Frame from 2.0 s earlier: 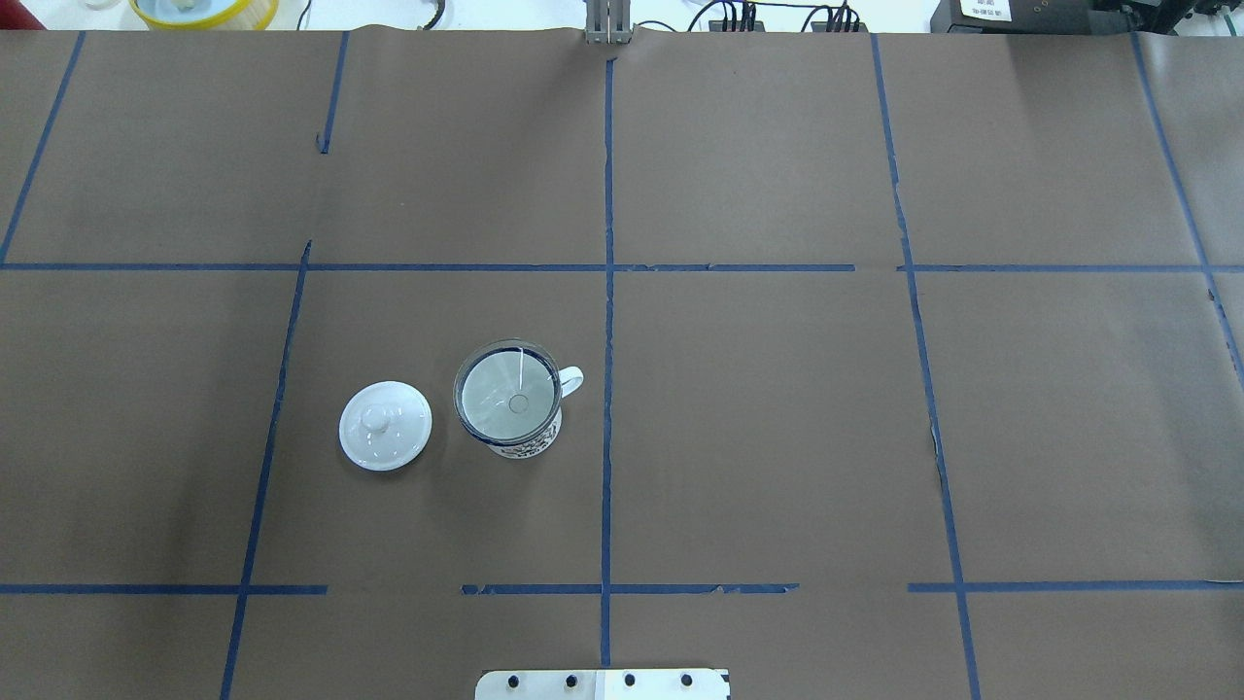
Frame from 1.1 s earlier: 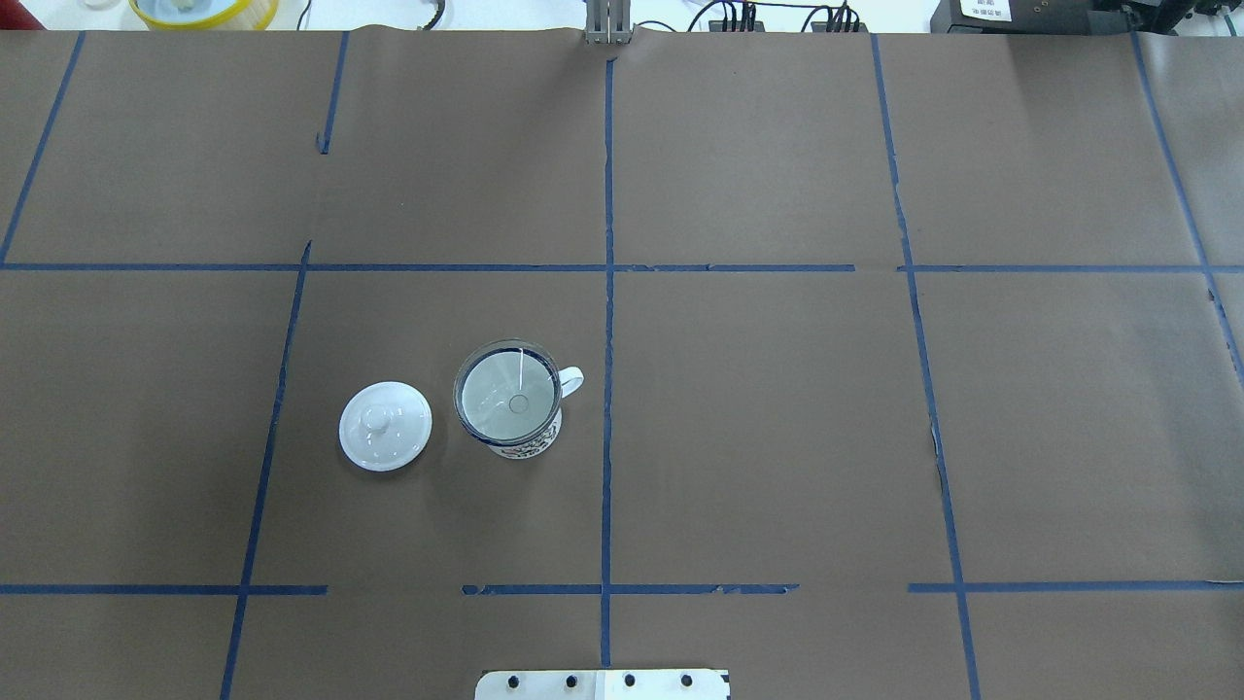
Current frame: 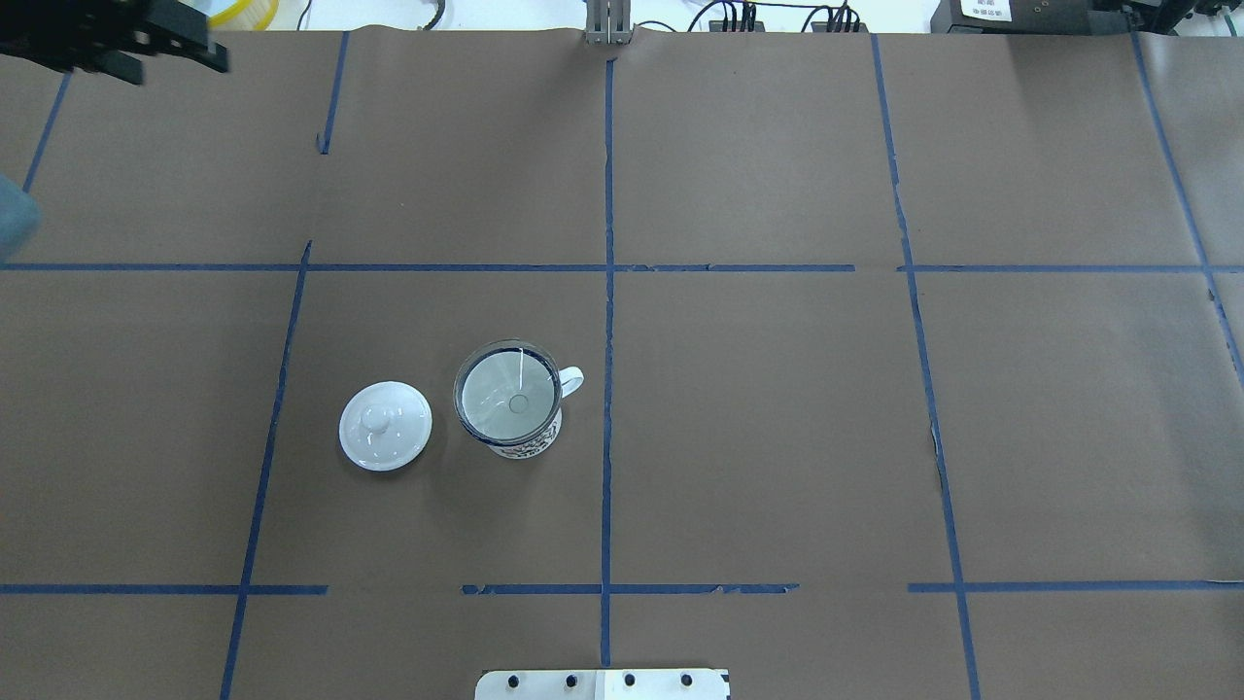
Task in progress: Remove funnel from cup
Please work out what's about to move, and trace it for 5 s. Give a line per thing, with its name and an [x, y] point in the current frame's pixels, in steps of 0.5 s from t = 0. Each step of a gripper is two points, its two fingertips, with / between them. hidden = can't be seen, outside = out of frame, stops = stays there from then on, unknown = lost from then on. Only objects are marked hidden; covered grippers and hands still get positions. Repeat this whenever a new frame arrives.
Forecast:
clear glass funnel: [509, 395] [509, 395] [509, 395] [509, 395] [509, 395] [509, 395] [508, 394] [504, 387] [478, 340] [454, 229] [431, 182]
robot's left gripper: [136, 69]/[215, 59] [409, 223]/[491, 198] [483, 316]/[566, 295] [502, 361]/[582, 344] [526, 375]/[585, 364] [544, 377]/[577, 371] [547, 376]/[573, 372] [555, 373]/[558, 372] [535, 311]/[538, 310] [491, 162]/[494, 159] [453, 88]/[454, 85]

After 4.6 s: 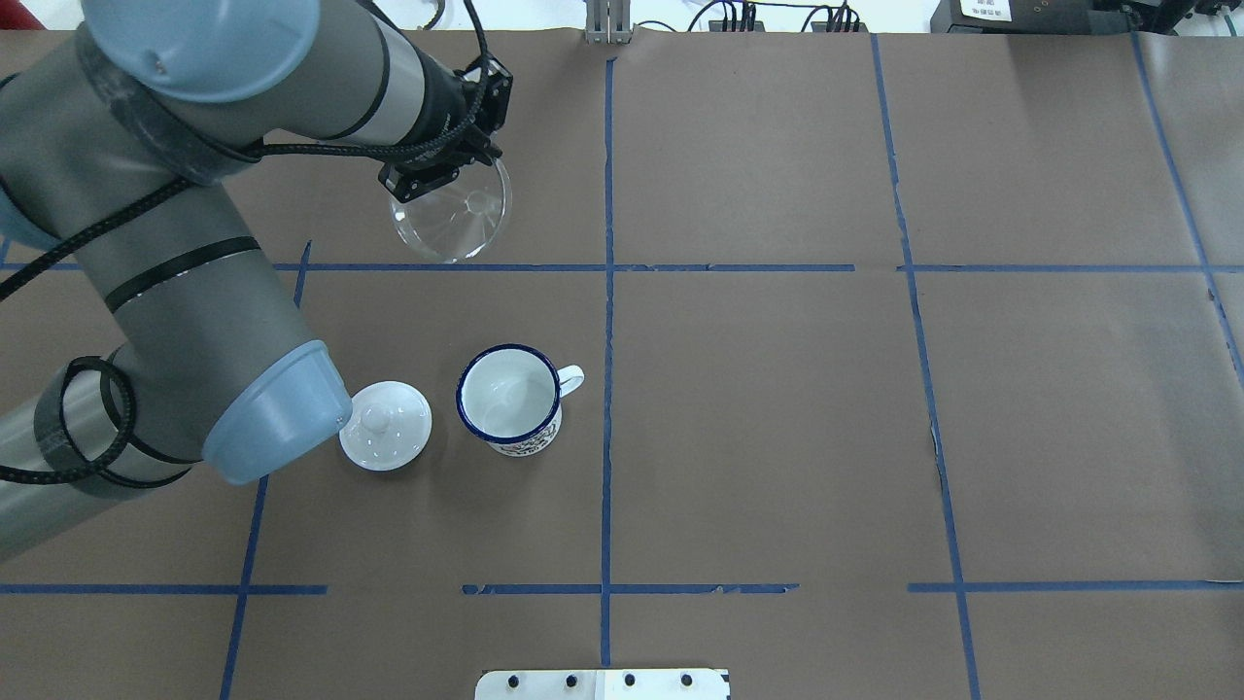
clear glass funnel: [449, 206] [427, 176] [405, 146] [397, 139] [401, 150] stops
robot's left gripper: [482, 139]/[484, 136] [445, 80]/[446, 77] [400, 81]/[400, 78] [393, 97]/[393, 94] [396, 115]/[397, 110] [395, 127]/[408, 83] [368, 176]/[420, 127] [321, 217]/[394, 197] [329, 338]/[405, 333] [343, 416]/[420, 413] [343, 426]/[419, 424]

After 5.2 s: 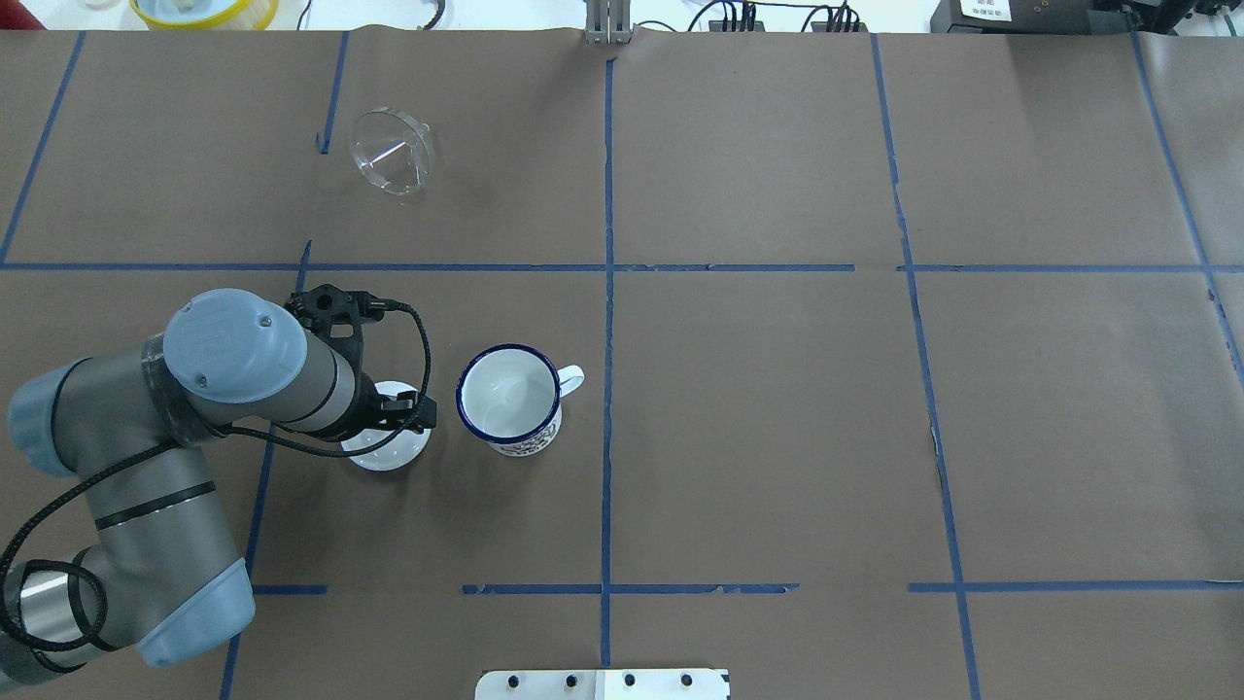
robot's left gripper: [342, 426]/[418, 424] [340, 423]/[412, 421] [330, 401]/[403, 398] [332, 398]/[405, 394] [339, 398]/[412, 394] [343, 398]/[415, 393] [342, 397]/[414, 393] [343, 399]/[412, 395] [354, 401]/[404, 397] stops

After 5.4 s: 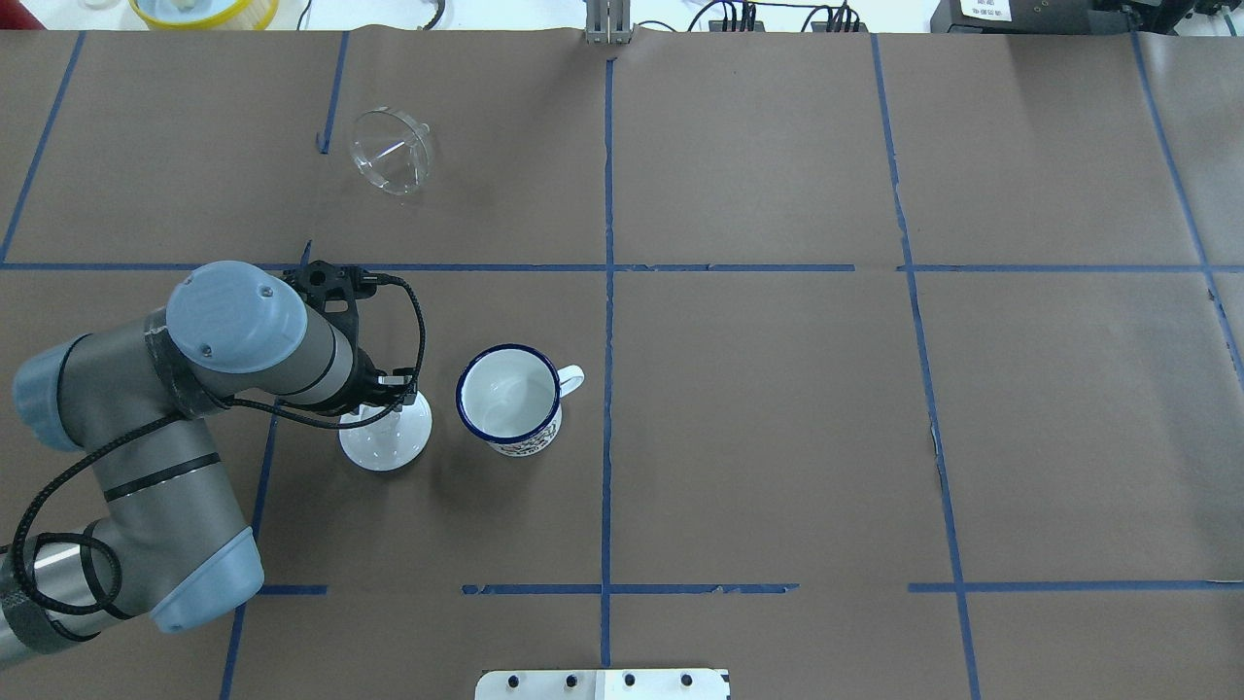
white round lid: [385, 426] [385, 426] [381, 426] [370, 420] [448, 402] [492, 393] [507, 391] stops
robot's left gripper: [358, 405]/[398, 402] [360, 409]/[400, 406] [364, 408]/[391, 406] [348, 399]/[379, 397] [420, 383]/[452, 378] [476, 370]/[506, 364] [486, 368]/[517, 362] [484, 370]/[514, 365] [485, 371]/[516, 365] [455, 371]/[535, 357] [361, 326]/[452, 325]

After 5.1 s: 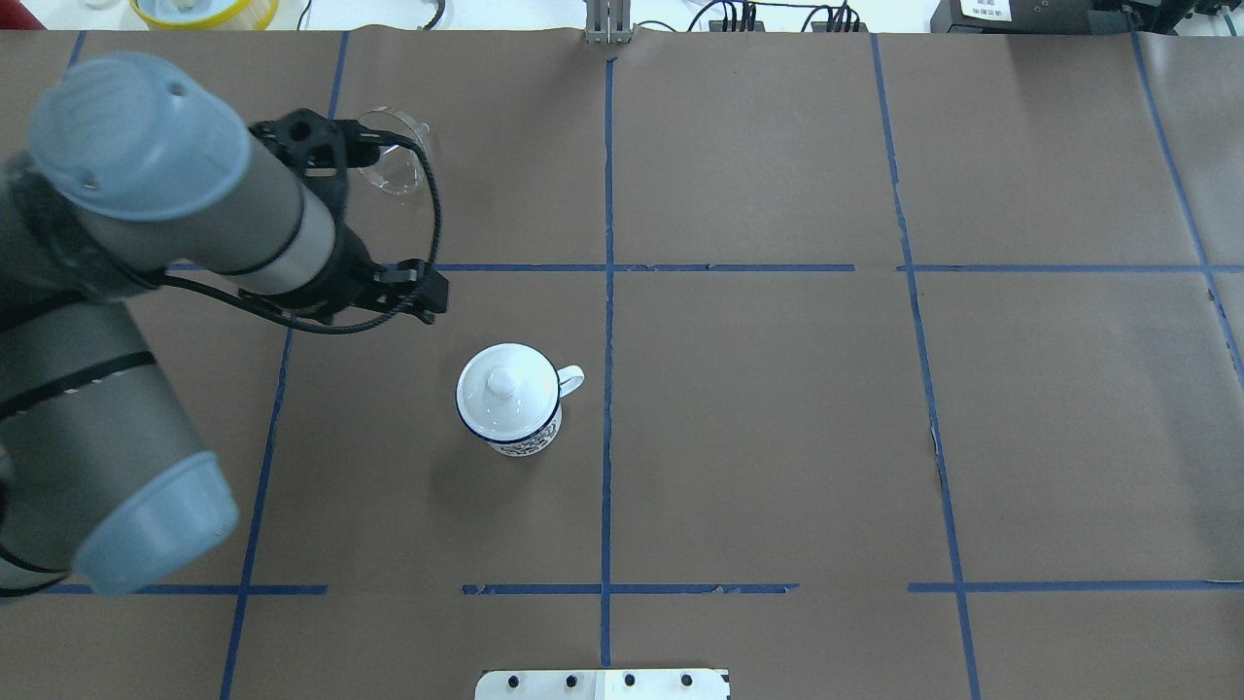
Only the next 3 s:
robot's left gripper: [333, 313]/[425, 313] [44, 225]/[139, 235] outside outside outside stops

